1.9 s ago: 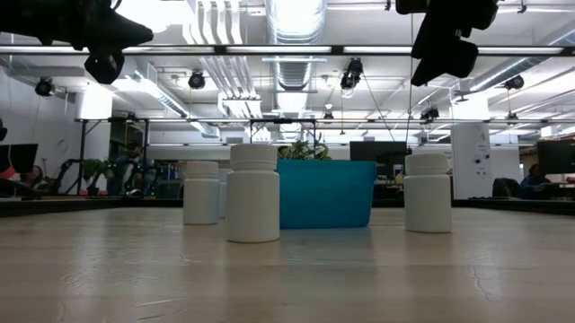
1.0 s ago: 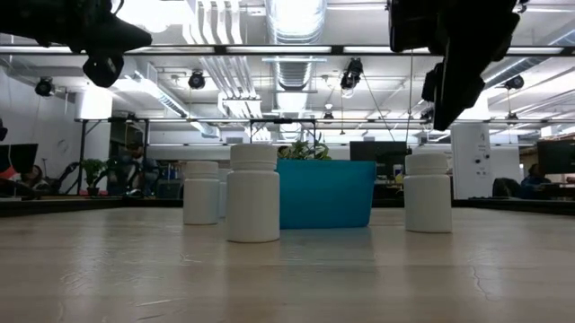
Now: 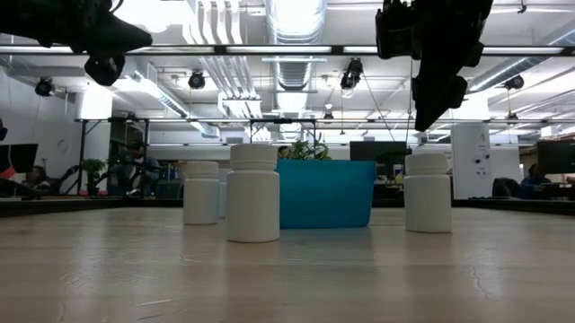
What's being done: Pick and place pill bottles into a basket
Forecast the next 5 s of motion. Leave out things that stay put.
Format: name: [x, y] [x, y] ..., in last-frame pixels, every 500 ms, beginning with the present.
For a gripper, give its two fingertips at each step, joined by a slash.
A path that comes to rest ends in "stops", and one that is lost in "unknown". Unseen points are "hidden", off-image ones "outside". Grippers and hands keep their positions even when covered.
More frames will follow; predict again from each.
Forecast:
robot's right gripper: [420, 112]/[419, 131] [413, 111]/[413, 130] [419, 114]/[418, 134] [416, 122]/[416, 143] [422, 129]/[420, 149] [402, 127]/[404, 146] [401, 123]/[406, 150] [430, 112]/[425, 148] [442, 137]/[435, 165] [435, 135]/[431, 164] [422, 118]/[415, 150]

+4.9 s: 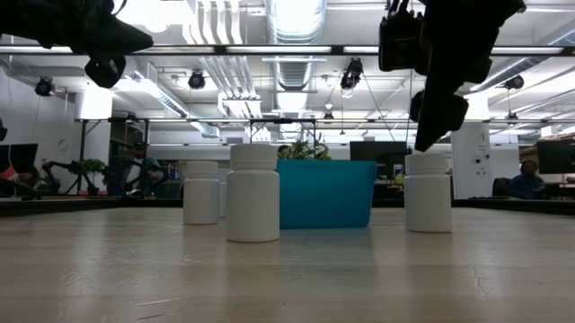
robot's right gripper: [424, 117]/[418, 151] [410, 72]/[402, 106] [411, 3]/[397, 41] [404, 34]/[385, 62] [423, 84]/[402, 104] [422, 109]/[403, 125] [429, 113]/[410, 129] [431, 130]/[412, 145] [440, 150]/[420, 163] [433, 159]/[414, 171] [431, 166]/[412, 177]

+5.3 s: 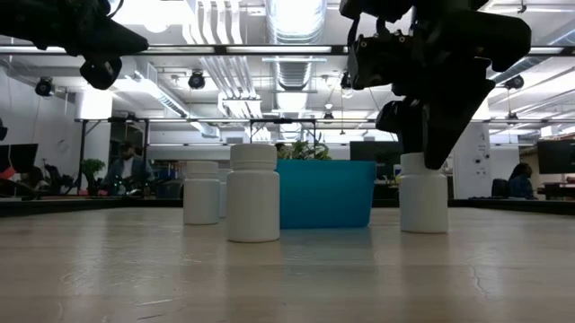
white pill bottle: [423, 193] [421, 189] [428, 189] [404, 144] [378, 115] [348, 112] [330, 114] [319, 118] [318, 144] [325, 159] [324, 163]
robot's right gripper: [429, 170]/[411, 179] [422, 173]/[410, 180] [426, 170]/[414, 177] [415, 129]/[404, 137] [365, 90]/[360, 98] [346, 97]/[342, 103] [331, 94]/[329, 100] [321, 104]/[319, 110] [318, 129]/[316, 134] [327, 146]/[323, 149] [324, 150]/[320, 153]

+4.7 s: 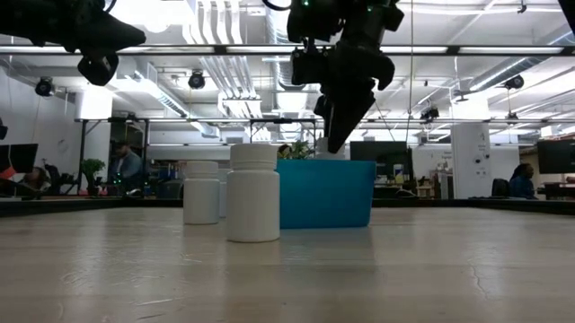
white pill bottle: [330, 165] [321, 162] [318, 161] [323, 174] [328, 186] [332, 190] [333, 192] [333, 192] hidden hidden hidden
robot's right gripper: [331, 151]/[327, 154] [320, 148]/[317, 152] [318, 147]/[316, 152] [319, 161]/[316, 165] [325, 171]/[321, 174] [330, 176]/[325, 179] [329, 177]/[325, 180] [329, 177]/[323, 181] [323, 175]/[318, 180] [310, 165]/[306, 170] [307, 134]/[304, 142]

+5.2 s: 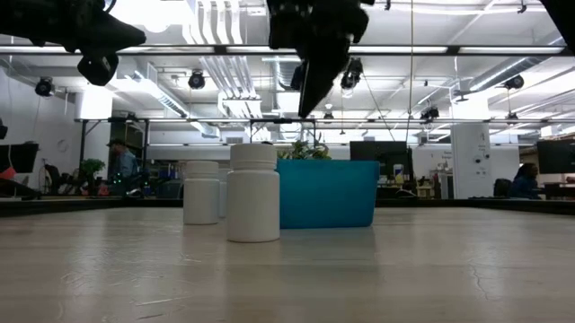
robot's left gripper: [145, 42]/[144, 41] [143, 41]/[142, 40] [142, 40]/[142, 39] [149, 39]/[148, 38] [152, 35]/[152, 35] [166, 42]/[165, 41] [178, 17]/[177, 16] outside outside [177, 35]/[175, 30] [193, 56]/[187, 42]
robot's right gripper: [306, 108]/[302, 116] [335, 75]/[335, 76] [379, 83]/[379, 83] [393, 106]/[393, 106] [401, 94]/[401, 94] [419, 64]/[419, 64] [422, 66]/[422, 66] [426, 61]/[426, 61] [429, 65]/[429, 65] [430, 64]/[430, 64] [428, 45]/[428, 45]

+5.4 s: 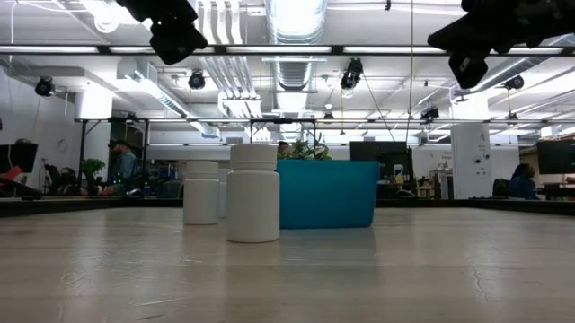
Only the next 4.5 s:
robot's left gripper: [205, 39]/[196, 17] [230, 37]/[219, 9] [242, 22]/outside [250, 15]/outside [245, 16]/outside [236, 44]/outside [235, 34]/outside [247, 65]/[215, 20] [249, 94]/[215, 60] [231, 117]/[199, 98]

